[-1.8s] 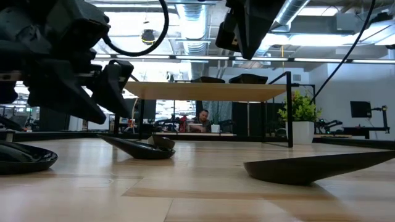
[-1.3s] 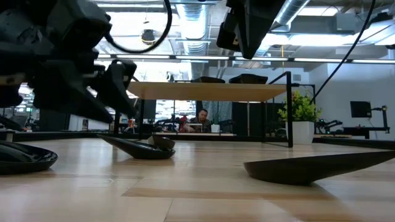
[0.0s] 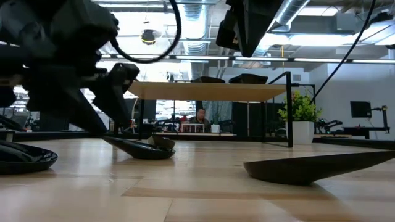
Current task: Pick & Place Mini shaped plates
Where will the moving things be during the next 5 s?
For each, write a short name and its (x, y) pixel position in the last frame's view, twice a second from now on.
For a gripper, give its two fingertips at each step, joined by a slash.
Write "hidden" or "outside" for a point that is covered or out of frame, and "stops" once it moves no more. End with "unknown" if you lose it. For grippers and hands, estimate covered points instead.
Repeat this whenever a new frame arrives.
glossy black teardrop plate: (139, 149) (139, 149) (139, 149) (139, 149) (139, 149) (139, 149) (139, 149) (139, 149) (140, 149) (141, 149) (141, 137)
robot's left gripper: (126, 126)/(102, 133) (129, 129)/(106, 135) (131, 136)/(107, 143) (131, 141)/(107, 148) (131, 137)/(115, 142) (131, 142)/(114, 147) (137, 144)/(122, 149) (137, 150)/(122, 155) (132, 152)/(123, 155) (128, 153)/(127, 153) (129, 146)/(128, 146)

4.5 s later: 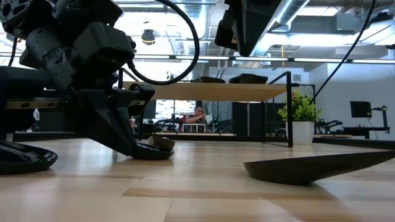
glossy black teardrop plate: (141, 149) (141, 137) (141, 125) (142, 102) (147, 40) (145, 18) (157, 9) (169, 21) (170, 47) (172, 69) (171, 78)
robot's left gripper: (128, 153)/(127, 153) (129, 146)/(128, 146) (123, 137)/(122, 137) (138, 100)/(137, 100) (146, 29)/(145, 29) (139, 14)/(139, 14) outside (173, 21)/(173, 21) (175, 49)/(174, 49) (177, 69)/(176, 69) (171, 81)/(170, 82)
robot's right gripper: (249, 49)/(244, 57) (249, 49)/(244, 57) (245, 44)/(241, 53) outside outside outside outside outside outside outside outside

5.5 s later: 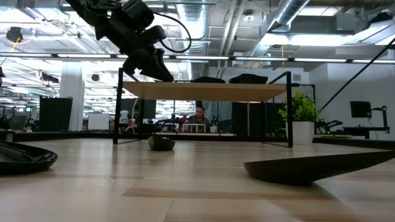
robot's left gripper: (172, 80)/(170, 81) (168, 38)/(167, 37) (141, 57)/(138, 54) (102, 64)/(95, 57) (58, 72)/(40, 64) (47, 103)/(31, 96) (41, 117)/(23, 110) (25, 115)/(3, 106) (39, 118)/(20, 111) (29, 136)/(8, 131) (27, 141)/(6, 136)
robot's right gripper: outside outside (239, 28)/(237, 31) (223, 18)/(223, 23) (215, 0)/(214, 7) (218, 11)/(217, 18) (212, 10)/(212, 15) (279, 64)/(276, 69) (290, 74)/(288, 79) (286, 85)/(284, 89) (284, 85)/(283, 89)

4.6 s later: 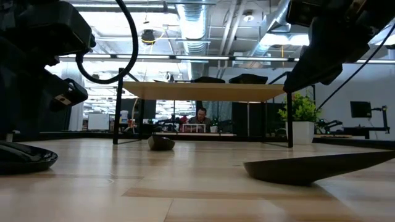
glossy black shallow plate: (17, 159) (17, 159) (17, 159) (17, 159) (14, 160) (9, 160) (6, 161) stops
robot's left gripper: (28, 137)/(7, 131) (26, 141)/(5, 136) (28, 146)/(7, 141) (26, 148)/(5, 143) (26, 147)/(7, 143) (18, 144)/(15, 144) (23, 144)/(13, 142) (31, 147)/outside (29, 155)/outside (29, 153)/outside (22, 151)/(12, 149)

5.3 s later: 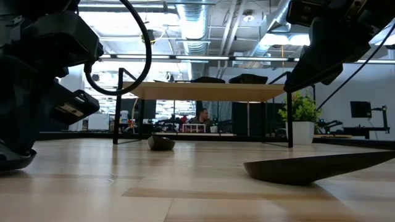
glossy black shallow plate: (5, 157) (16, 130) (59, 75) (123, 7) (140, 2) (149, 35) (172, 144) (161, 141) (161, 141) (161, 141) hidden
glossy black mini plate: (3, 150) (14, 124) (43, 84) hidden hidden (161, 31) (233, 135) (246, 140) stops
robot's left gripper: (19, 149)/(18, 149) (31, 131)/(30, 131) (82, 80)/(82, 80) (136, 14)/(136, 13) outside (167, 20)/(167, 19) (154, 42)/(154, 41) (150, 42)/(149, 40) (150, 98)/(146, 96) (161, 127)/(154, 128) (164, 145)/(157, 149)
robot's right gripper: (286, 86)/(284, 90) (286, 86)/(284, 90) (287, 74)/(285, 81) (274, 45)/(272, 55) (244, 13)/(243, 25) (218, 28)/(219, 36) (219, 28)/(219, 37) (226, 48)/(227, 56) (229, 53)/(230, 60) (234, 63)/(235, 69) (238, 69)/(239, 75)

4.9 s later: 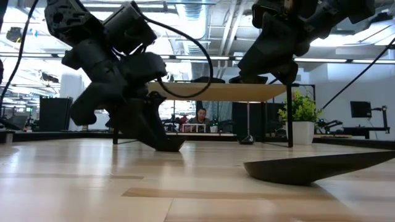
dark pointed boat-shaped plate: (169, 145) (169, 145) (169, 144) (170, 121) (175, 79) (171, 74) (158, 72) (137, 74) (106, 84) (75, 94) (75, 94)
robot's left gripper: (164, 143)/(156, 146) (167, 143)/(160, 146) (163, 144)/(162, 145) (167, 119)/(166, 119) (172, 75)/(172, 75) (164, 69)/(164, 69) (162, 57)/(162, 57) (124, 80)/(123, 80) (68, 96)/(67, 97) (52, 95)/(50, 95) (52, 95)/(51, 95)
robot's right gripper: (238, 68)/(239, 74) (241, 67)/(241, 73) (241, 67)/(242, 73) (234, 54)/(235, 62) (214, 25)/(216, 36) (209, 35)/(213, 47) (214, 57)/(219, 67) (201, 90)/(207, 99) (153, 106)/(160, 115) (123, 74)/(134, 89) (100, 76)/(119, 103)

